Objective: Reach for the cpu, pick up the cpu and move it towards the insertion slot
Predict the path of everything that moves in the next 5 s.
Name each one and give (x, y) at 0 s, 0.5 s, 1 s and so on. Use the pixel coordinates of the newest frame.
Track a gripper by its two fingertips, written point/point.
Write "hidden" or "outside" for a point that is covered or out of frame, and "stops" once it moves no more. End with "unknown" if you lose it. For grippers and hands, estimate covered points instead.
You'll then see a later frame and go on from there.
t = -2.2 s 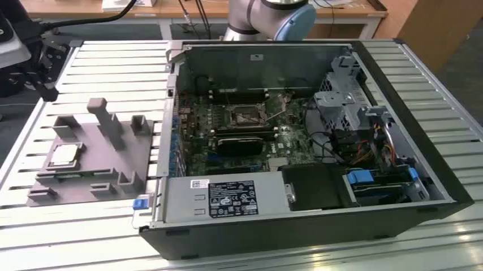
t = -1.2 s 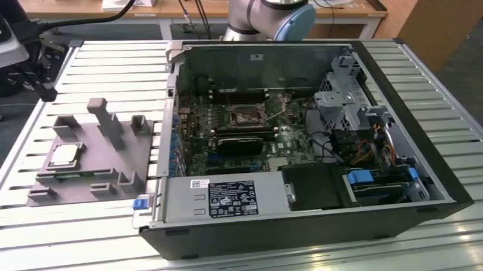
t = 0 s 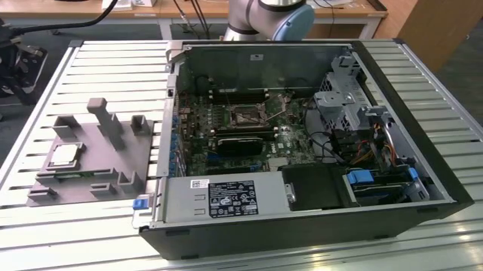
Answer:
gripper: (34, 102)/(33, 102) (29, 104)/(28, 104) (32, 107)/(25, 107) (40, 111)/(20, 112) (48, 114)/(15, 116) (51, 118)/(16, 119) (54, 121)/(20, 123) (57, 124)/(23, 126) (61, 128)/(24, 129) (64, 132)/(27, 134) (66, 135)/(30, 137)

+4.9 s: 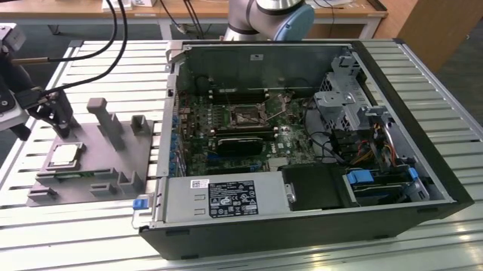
gripper: (65, 134)/(29, 136) (67, 137)/(31, 139) (67, 139)/(32, 141) (69, 142)/(34, 144) (70, 145)/(36, 147) (72, 148)/(39, 150) (74, 150)/(41, 152) (76, 152)/(43, 154) (76, 152)/(44, 154) stops

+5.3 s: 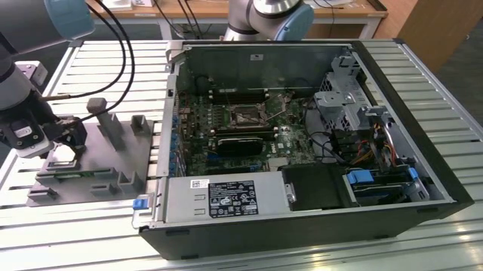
silver square CPU: (65, 154) (65, 154) (65, 154) (65, 154) (65, 154) (65, 154) (65, 154) (62, 151) (59, 148) (56, 145) (52, 140)
gripper: (80, 153)/(48, 155) (81, 154)/(49, 156) (82, 154)/(51, 156) (81, 154)/(53, 156) (80, 155)/(54, 156) (80, 155)/(53, 156) (78, 155)/(56, 157) (77, 154)/(55, 156) (74, 151)/(51, 152) (71, 147)/(47, 148) (67, 142)/(43, 143)

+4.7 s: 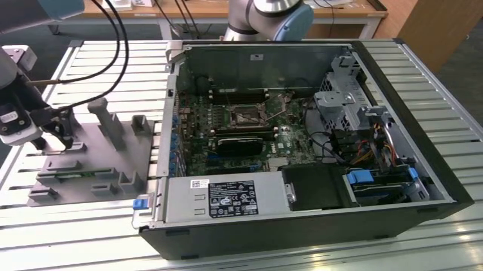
silver square CPU: (55, 144) (50, 138) (44, 132) (39, 126) (35, 123) (33, 121) (31, 118) (28, 116) (26, 113) (23, 111) (20, 108)
gripper: (69, 145)/(45, 146) (65, 140)/(41, 141) (60, 134)/(35, 135) (55, 128)/(29, 129) (52, 125)/(25, 126) (50, 122)/(23, 123) (48, 119)/(20, 121) (45, 116)/(17, 118) (43, 114)/(15, 115) (41, 112)/(13, 113) (39, 109)/(10, 110)

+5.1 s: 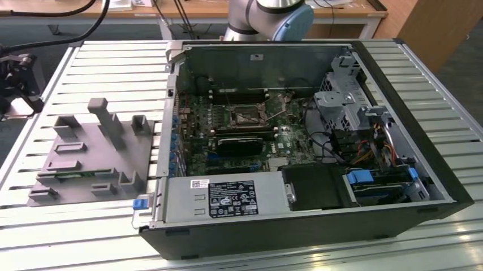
silver square CPU: (20, 108) (16, 104) (13, 100) (10, 96) (6, 91) (3, 86) (1, 81) (0, 78) (2, 76) (6, 76) (14, 76)
gripper: (38, 109)/(10, 110) (36, 106)/(7, 107) (33, 102)/(3, 103) (29, 97)/outside (25, 93)/outside (20, 87)/outside (15, 81)/outside (16, 78)/outside (21, 78)/outside (26, 78)/outside (33, 78)/(1, 78)

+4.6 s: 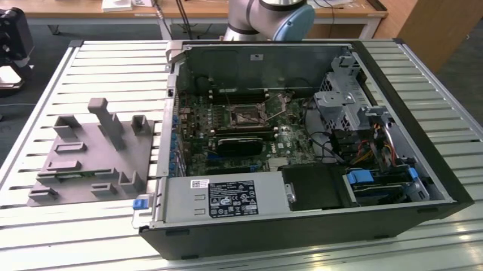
silver square CPU: (8, 76) (15, 76) (23, 76) (31, 76) (40, 75) (48, 75) (56, 75) (64, 74) (72, 74) (80, 74) (86, 73)
gripper: (27, 78)/outside (35, 78)/(3, 78) (43, 78)/(11, 78) (52, 77)/(20, 78) (60, 77)/(28, 78) (68, 77)/(36, 77) (75, 77)/(44, 77) (83, 77)/(52, 77) (91, 76)/(60, 77) (98, 76)/(67, 76) (105, 76)/(75, 76)

